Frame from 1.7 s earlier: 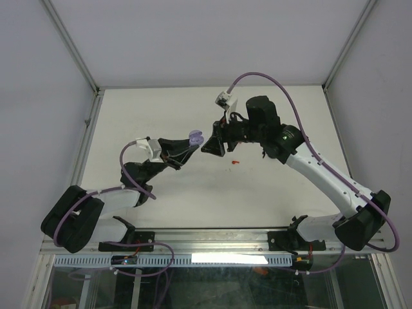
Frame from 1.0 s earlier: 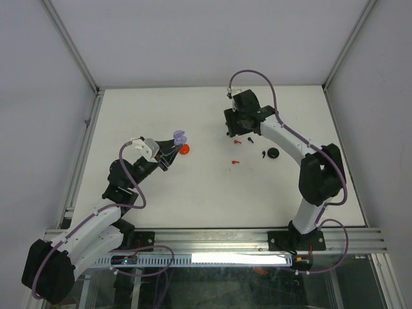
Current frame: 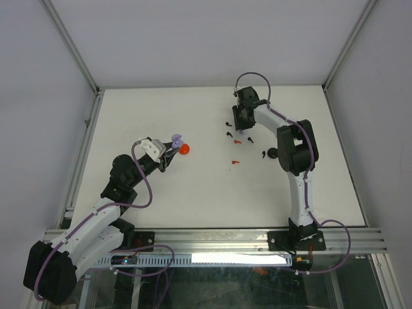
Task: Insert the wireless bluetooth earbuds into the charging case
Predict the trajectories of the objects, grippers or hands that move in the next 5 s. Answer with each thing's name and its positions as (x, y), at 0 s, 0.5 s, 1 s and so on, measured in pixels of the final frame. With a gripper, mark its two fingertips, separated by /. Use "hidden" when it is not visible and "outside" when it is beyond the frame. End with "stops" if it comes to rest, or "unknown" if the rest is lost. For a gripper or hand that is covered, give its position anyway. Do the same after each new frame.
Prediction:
purple charging case: (177, 141) (178, 141) (179, 142) (179, 142) (180, 143) (181, 142) (182, 138) (185, 135) (188, 136) stops
purple earbud: (241, 132) hidden (241, 135) (242, 135) (242, 136) (242, 136) hidden hidden (200, 130) (194, 133) (191, 135)
robot's left gripper: (175, 144)/(178, 147) (176, 144)/(179, 148) (177, 145)/(180, 148) (177, 145)/(180, 149) (178, 146)/(181, 150) (179, 145)/(182, 148) (180, 139)/(183, 143) (184, 137)/(186, 142) (188, 138)/(190, 142) stops
robot's right gripper: (237, 129)/(241, 129) (233, 134)/(237, 133) (238, 134)/(242, 133) (239, 134)/(243, 132) (239, 134)/(242, 133) (241, 133)/(243, 132) (228, 119)/(230, 118) (218, 115)/(221, 113) (200, 127)/(202, 123) (191, 135)/(192, 131) (188, 133)/(189, 130)

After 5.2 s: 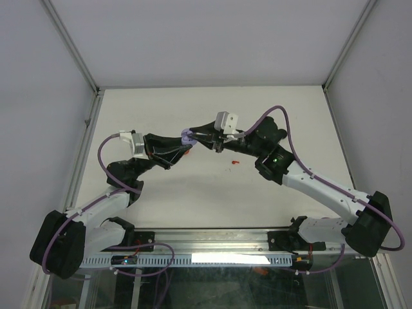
purple charging case: (189, 136) (188, 136) (187, 134) (186, 132) (186, 132) (186, 133) (186, 133) (187, 135) (190, 141) (194, 142) (194, 146)
purple earbud: (191, 135) (190, 136) (190, 135) (189, 135) (189, 135) (189, 135) (189, 135) (190, 137) (193, 143) (197, 145) hidden
robot's right gripper: (188, 133)/(189, 130) (188, 133)/(189, 130) (188, 134)/(189, 131) (188, 142)/(192, 129) (189, 140)/(194, 127) (187, 142)/(198, 120) (194, 135)/(208, 116) (198, 135)/(213, 118) (200, 143)/(206, 122) (195, 157)/(193, 139) (198, 159)/(195, 140)

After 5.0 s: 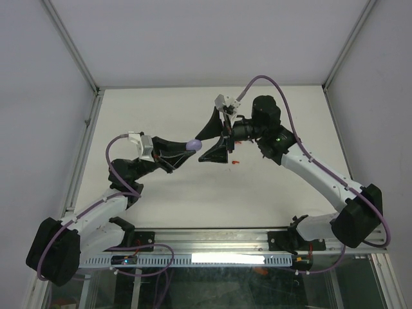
purple charging case: (194, 145) (194, 153) (201, 167) (208, 180) stops
red charging case: hidden (184, 149) hidden hidden (184, 149) (184, 149) (185, 150) (185, 151) hidden hidden (197, 138)
robot's left gripper: (193, 144)/(194, 149) (192, 154)/(194, 155) (204, 181)/(207, 181) (202, 183)/(211, 181) (180, 165)/(197, 164) (172, 145)/(190, 145) (176, 146)/(190, 146) (180, 148)/(190, 149) (181, 138)/(190, 143) (187, 133)/(192, 144) (200, 132)/(203, 144)
robot's right gripper: (198, 159)/(195, 140) (204, 146)/(213, 129) (216, 148)/(231, 136) (217, 149)/(233, 137) (219, 148)/(235, 136) (220, 148)/(236, 136) (220, 149)/(237, 137) (220, 150)/(237, 138) (224, 146)/(241, 138) (218, 139)/(232, 133) (203, 139)/(212, 134)

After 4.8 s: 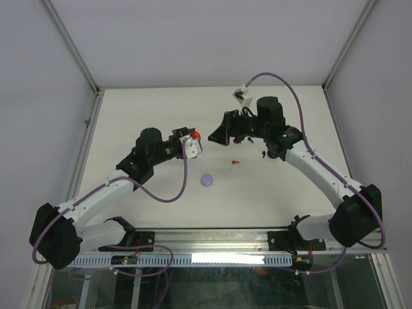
red charging case: (195, 136) (200, 140) (201, 142) (204, 141) (207, 137) (205, 140) (202, 144) (201, 146) (200, 147) (201, 150) (201, 152)
robot's left gripper: (196, 131)/(200, 143) (203, 134)/(206, 146) (205, 136)/(208, 148) (200, 132)/(207, 150) (193, 137)/(201, 150) (200, 139)/(202, 148) (202, 141)/(203, 148) (203, 146)/(203, 149) (204, 147)/(204, 151) (202, 149)/(203, 153) (203, 151)/(203, 156)
robot's right gripper: (209, 138)/(219, 133) (201, 142)/(207, 138) (202, 142)/(203, 140) (207, 140)/(208, 139) (210, 136)/(210, 134) (207, 138)/(208, 136) (204, 145)/(204, 142) (204, 145)/(204, 143) (203, 150)/(204, 140) (200, 152)/(203, 138) (200, 150)/(204, 136)

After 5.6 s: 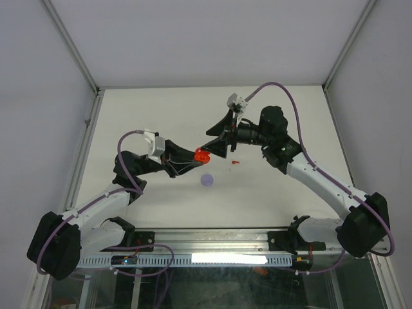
red charging case: (202, 156) (195, 157) (192, 155) (191, 155) (191, 154) (191, 154) (191, 153) (190, 151) (187, 145) (187, 140) (186, 136)
red earbud: hidden hidden hidden hidden hidden (238, 142) (239, 144) (238, 146) hidden hidden (195, 133)
robot's left gripper: (202, 157)/(203, 162) (195, 159)/(197, 163) (192, 157)/(194, 161) (190, 155)/(192, 159) (190, 156)/(192, 160) (190, 156)/(193, 160) (191, 156)/(193, 160) (189, 154)/(192, 157) (187, 147)/(190, 151) (188, 141)/(191, 145) (187, 138)/(190, 142)
robot's right gripper: (201, 146)/(206, 132) (208, 140)/(218, 129) (223, 153)/(235, 145) (232, 142)/(242, 137) (233, 144)/(239, 139) (233, 144)/(237, 140) (234, 145)/(236, 143) (231, 145)/(233, 144) (220, 126)/(222, 126) (204, 127)/(206, 126) (194, 132)/(195, 130)

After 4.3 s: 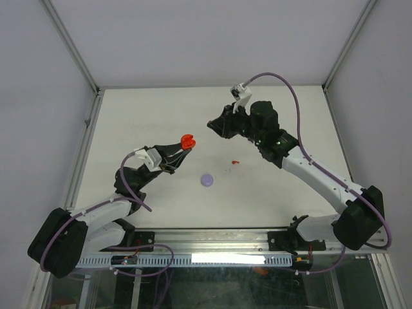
red earbud: hidden (195, 133) (191, 135) (188, 138) (187, 138) (187, 138) (186, 138) (186, 139) (186, 139) (186, 141) (188, 143)
robot's right gripper: (209, 123)/(210, 123) (198, 131)/(199, 130) (190, 135)/(191, 134) (187, 138)/(188, 136) (187, 136)/(188, 135) (187, 136)/(188, 135) (187, 136)/(188, 135) (187, 137)/(188, 136) (189, 138)/(197, 132) (186, 133)/(200, 121) (186, 140)/(202, 129)

